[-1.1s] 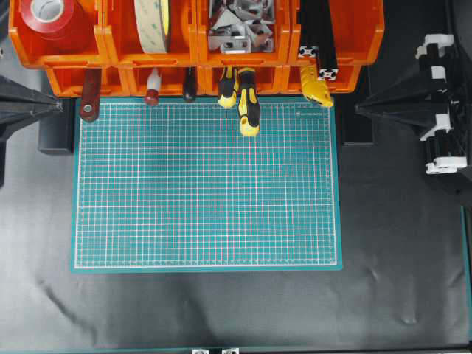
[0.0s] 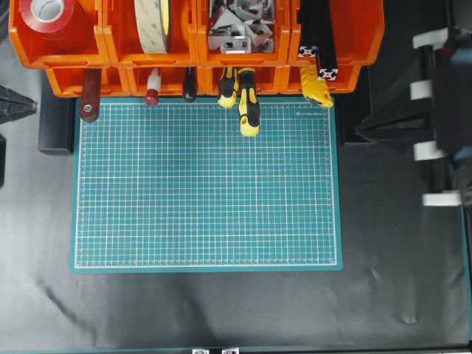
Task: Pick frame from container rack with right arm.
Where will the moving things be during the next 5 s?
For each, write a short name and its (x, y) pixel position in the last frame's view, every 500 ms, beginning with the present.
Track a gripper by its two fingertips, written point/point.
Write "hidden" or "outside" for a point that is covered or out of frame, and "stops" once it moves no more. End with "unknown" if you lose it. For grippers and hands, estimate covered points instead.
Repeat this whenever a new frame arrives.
black aluminium extrusion frame: (324, 37) (324, 37) (324, 37) (324, 37) (324, 37) (323, 37) (324, 39) (340, 50) (326, 131) (289, 221) (251, 226)
robot's left gripper: (24, 89)/(23, 96) (23, 90)/(22, 96) (17, 88)/(16, 94) (14, 86)/(13, 93) (5, 80)/(4, 86) (3, 79)/(2, 85) (2, 78)/(1, 85) (1, 74)/(0, 81) outside outside outside
robot's right gripper: (360, 138)/(359, 128) (347, 119)/(348, 111) (337, 132)/(347, 87) (318, 97)/(328, 51) (315, 80)/(324, 35) (316, 72)/(320, 54) (316, 75)/(319, 57) (334, 93)/(339, 76) (328, 190)/(334, 180) (305, 270)/(302, 262) (274, 263)/(264, 257)

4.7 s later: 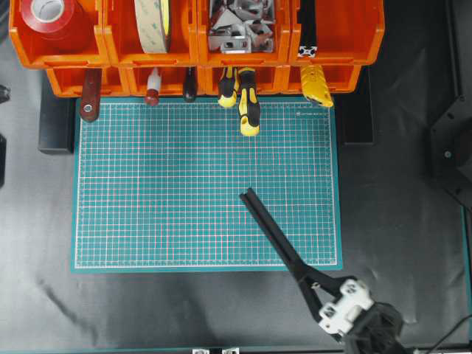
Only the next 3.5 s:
black aluminium extrusion frame: (274, 234) (237, 221) (210, 207) (206, 209) (214, 205) (218, 207) (222, 210) (225, 214)
robot's right gripper: (296, 278)/(290, 271) (260, 253)/(249, 246) (226, 230)/(213, 224) (223, 232)/(210, 226) (238, 232)/(223, 221) (250, 233)/(222, 208) (264, 254)/(238, 223) (268, 259)/(246, 222)

